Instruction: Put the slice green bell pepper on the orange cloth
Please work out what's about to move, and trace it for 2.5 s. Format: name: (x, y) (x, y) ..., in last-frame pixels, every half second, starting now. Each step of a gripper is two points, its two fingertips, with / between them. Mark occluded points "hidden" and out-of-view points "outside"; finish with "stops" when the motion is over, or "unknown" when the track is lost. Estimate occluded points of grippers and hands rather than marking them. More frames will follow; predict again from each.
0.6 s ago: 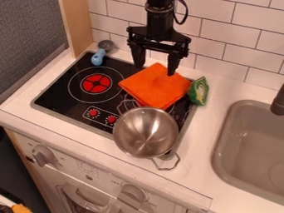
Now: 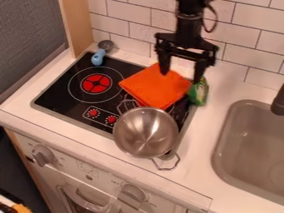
green bell pepper slice: (198, 91) (198, 91) (201, 93) (198, 87) (164, 71) (149, 74)
black robot gripper: (164, 74)/(196, 83) (175, 85)/(205, 95) (188, 92)/(212, 102) (186, 86)/(204, 92) (152, 70)/(168, 75) (133, 72)/(152, 76)

